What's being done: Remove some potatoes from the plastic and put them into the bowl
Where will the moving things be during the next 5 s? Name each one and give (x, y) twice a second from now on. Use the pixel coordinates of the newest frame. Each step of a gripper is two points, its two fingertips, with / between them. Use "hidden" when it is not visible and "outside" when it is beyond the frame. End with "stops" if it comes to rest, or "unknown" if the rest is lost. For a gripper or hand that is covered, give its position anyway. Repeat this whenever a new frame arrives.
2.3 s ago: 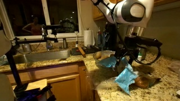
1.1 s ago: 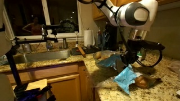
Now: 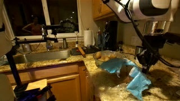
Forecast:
clear and blue plastic bag: (126, 79) (123, 77) (123, 77) (122, 77) (122, 77) (122, 76) (122, 76) (122, 76) (123, 77) stops
brown potato: (129, 80) hidden hidden hidden hidden hidden (121, 78) (121, 78) hidden hidden hidden
gripper: (145, 73)/(145, 73) (150, 73)/(149, 73) (152, 72)/(147, 72) (151, 68)/(138, 68) (146, 63)/(130, 62) (141, 61)/(126, 59) (134, 61)/(120, 59) (123, 59)/(110, 57) (119, 66)/(106, 63) (123, 69)/(110, 69) (128, 68)/(116, 70)

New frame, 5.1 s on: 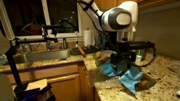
gripper: (128, 68)/(116, 71) (129, 72)/(116, 74) (122, 72)/(111, 74) (125, 71)/(115, 74) (127, 73)/(118, 75) (127, 73)/(118, 76) (127, 73)/(119, 77) (128, 72)/(120, 76) (126, 72)/(117, 76) (123, 72)/(115, 76) (123, 71)/(115, 75)

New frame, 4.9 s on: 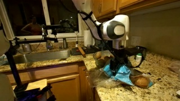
clear and blue plastic bag: (120, 77) (120, 76) (122, 78) (123, 79) (123, 79) (123, 79) (122, 78) (121, 77) (120, 76) stops
large reddish-brown potato: (142, 82) (142, 82) (142, 83) (143, 83) (144, 82) (143, 81) (143, 80) (142, 80) (140, 80) (139, 81) (138, 81)
gripper: (123, 71)/(115, 75) (124, 70)/(115, 74) (128, 75)/(119, 80) (131, 77)/(122, 82) (131, 76)/(123, 82) (128, 76)/(121, 81) (127, 77)/(123, 81) (124, 76)/(120, 80) (122, 73)/(118, 77) (123, 68)/(119, 72) (126, 63)/(122, 67)

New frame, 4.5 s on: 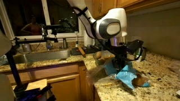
gripper: (123, 68)/(119, 72) (126, 63)/(122, 67) (126, 61)/(122, 65) (128, 54)/(120, 60) (128, 57)/(117, 62) (128, 58)/(117, 63) (123, 59)/(115, 63) (120, 63)/(116, 65) (120, 69)/(116, 71) (121, 74)/(115, 77) (120, 74)/(116, 77)

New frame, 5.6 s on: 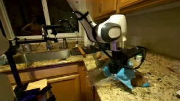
clear and blue plastic bag: (119, 76) (119, 76) (119, 77) (120, 77) (121, 78) (122, 75) (126, 72) (132, 72) (136, 71) (137, 68) (132, 65)
brown potato: hidden hidden hidden hidden hidden hidden hidden (134, 70) (139, 67) (141, 62) (133, 52)
gripper: (122, 74)/(115, 78) (123, 73)/(115, 78) (123, 73)/(116, 79) (123, 78)/(116, 83) (124, 77)/(119, 80) (125, 73)/(121, 77) (131, 68)/(127, 72) (141, 67)/(138, 72) (149, 63)/(146, 68) (150, 56)/(148, 61) (140, 50)/(139, 54)

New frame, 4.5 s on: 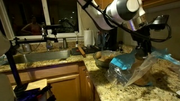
clear and blue plastic bag: (137, 68) (132, 64) (127, 63) (124, 65) (122, 66) (122, 66) (123, 67) (124, 68) (125, 69) (125, 69) (127, 69)
brown potato: (141, 61) (132, 52) (121, 50) hidden hidden hidden hidden hidden (107, 55) (108, 56) (109, 57)
large reddish-brown potato: (141, 80) (140, 78) (138, 77) (134, 75) (132, 75) (133, 75) (134, 76) (136, 77) (138, 78) stops
gripper: (150, 56)/(148, 61) (140, 49)/(138, 54) (127, 48)/(125, 52) (117, 51)/(115, 54) (112, 54)/(111, 58) (113, 52)/(110, 58) (118, 51)/(116, 58) (124, 53)/(121, 60) (126, 57)/(124, 61) (125, 59)/(125, 60) (131, 60)/(131, 60)

